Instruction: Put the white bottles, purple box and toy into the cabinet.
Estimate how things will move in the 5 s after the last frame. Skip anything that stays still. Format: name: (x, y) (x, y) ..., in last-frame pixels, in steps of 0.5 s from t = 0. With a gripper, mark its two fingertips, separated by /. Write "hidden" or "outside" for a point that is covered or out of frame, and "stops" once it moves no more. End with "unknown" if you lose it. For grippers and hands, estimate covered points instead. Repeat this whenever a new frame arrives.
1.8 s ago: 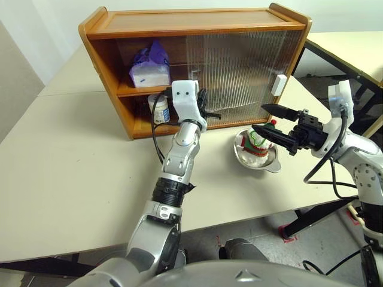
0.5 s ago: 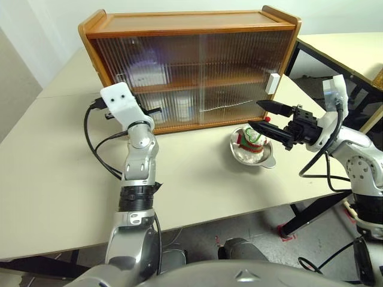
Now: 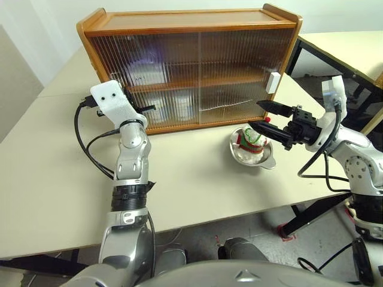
ribbed glass sliding door: (154, 83) (163, 81) (160, 82) stops
cracked ribbed glass sliding door: (239, 78) (250, 78) (247, 77) (246, 77) (245, 77) (245, 77) (226, 78) (200, 80) stops
white plush toy with green hat: (252, 143) (260, 146) (259, 146) (257, 146) (256, 145) stops
steel bowl: (252, 147) (260, 151) (259, 151) (257, 150) (255, 150) stops
left gripper: (120, 87)/(124, 87) (164, 84)/(168, 84) (165, 100)/(173, 111) (156, 113)/(167, 134) (155, 111)/(166, 133) (155, 106)/(168, 129) (156, 106)/(169, 129) stops
right gripper: (256, 102)/(248, 122) (255, 100)/(246, 120) (262, 99)/(252, 116) (276, 95)/(266, 108) (290, 88)/(283, 94) (290, 82)/(288, 84) (269, 78)/(267, 82) (242, 90)/(241, 93) (232, 90)/(230, 93) (247, 93)/(245, 96) (243, 89)/(242, 92)

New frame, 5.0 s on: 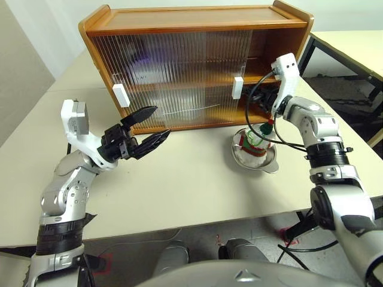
cracked ribbed glass sliding door: (200, 80) (177, 81) (168, 81) stops
white plush toy with green hat: (254, 145) (254, 145) (254, 145) (253, 145) (249, 144) (249, 144) (249, 144) (251, 145) (251, 145) (258, 112) (259, 77)
left gripper: (157, 107)/(171, 130) (157, 107)/(171, 129) (158, 107)/(172, 129) (163, 105)/(176, 128) (165, 105)/(177, 128) (165, 105)/(177, 127) (161, 104)/(174, 127) stops
right gripper: (243, 89)/(242, 92) (221, 88)/(220, 91) (220, 87)/(218, 90) (256, 83)/(250, 89) (283, 107)/(270, 118) (276, 133)/(265, 145) (267, 141)/(257, 154) (260, 138)/(247, 150) (258, 139)/(254, 144) (267, 109)/(264, 113) (267, 77)/(263, 81)

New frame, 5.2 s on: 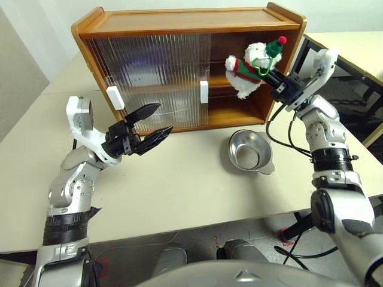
white plush toy with green hat: (252, 67) (245, 62) (244, 56) (243, 54) (245, 55) (244, 58) (242, 59) (245, 59) (248, 59) stops
right gripper: (261, 66)/(257, 70) (253, 62)/(250, 66) (251, 57)/(248, 61) (248, 56)/(245, 60) (255, 44)/(241, 53) (271, 62)/(253, 74) (272, 106)/(263, 113) (274, 138)/(272, 145) (279, 157)/(278, 170) (275, 161)/(273, 176) (269, 161)/(266, 177)

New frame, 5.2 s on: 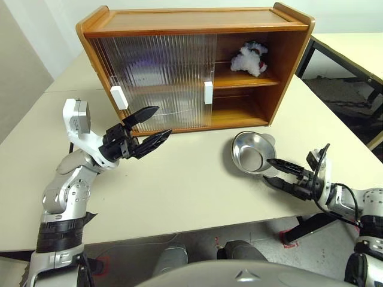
steel bowl: (254, 152) (255, 153) (253, 145) (251, 134) (248, 123) (238, 106) (238, 96) (243, 94) (241, 98) (239, 102) (239, 102)
left gripper: (159, 106)/(172, 129) (159, 107)/(172, 130) (160, 106)/(172, 129) (161, 105)/(173, 128) (162, 103)/(174, 127) (160, 104)/(174, 127) (159, 105)/(173, 127) (158, 104)/(172, 127) (153, 103)/(167, 126) (148, 102)/(163, 126) (155, 98)/(170, 123)
right gripper: (266, 160)/(263, 176) (265, 158)/(263, 176) (265, 152)/(264, 163) (266, 142)/(264, 149) (266, 132)/(265, 134) (253, 114)/(252, 116) (249, 102)/(248, 104) (253, 101)/(251, 103) (249, 105)/(247, 108) (247, 108)/(244, 112) (252, 102)/(246, 118)

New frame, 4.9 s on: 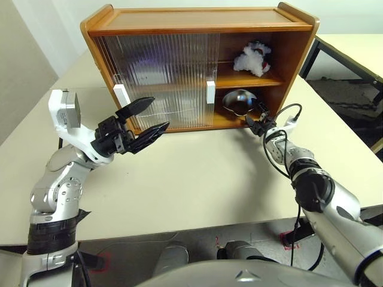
ribbed glass sliding door: (156, 83) (156, 83) (154, 83) (154, 83) (154, 83) (154, 83) (154, 83) (154, 83) (153, 83) (151, 83) (149, 85)
cracked ribbed glass sliding door: (170, 83) (170, 83) (165, 84) (167, 82) (167, 81) (191, 81) (212, 80) (233, 79) (240, 78) (239, 79) (235, 80)
white plush toy with green hat: (250, 59) (250, 59) (245, 60) (249, 57) (249, 57) (249, 57) (248, 58) (246, 58) (244, 59) (243, 59) (239, 60)
steel bowl: (239, 102) (238, 102) (233, 102) (237, 101) (237, 101) (237, 101) (236, 101) (234, 101) (234, 101) (233, 101) (229, 102)
left gripper: (154, 98)/(169, 123) (156, 99)/(171, 123) (156, 100)/(171, 123) (153, 102)/(168, 125) (154, 105)/(168, 129) (154, 106)/(168, 130) (155, 105)/(169, 129) (156, 103)/(170, 127) (157, 104)/(171, 127) (151, 109)/(166, 129) (111, 130)/(132, 140)
right gripper: (253, 99)/(245, 116) (248, 116)/(248, 126) (212, 126)/(205, 135) (194, 111)/(191, 112) (198, 85)/(196, 87) (221, 85)/(218, 87) (242, 84)/(239, 86) (262, 83)/(260, 85) (274, 84)/(267, 87) (282, 104)/(261, 109) (300, 123)/(276, 128)

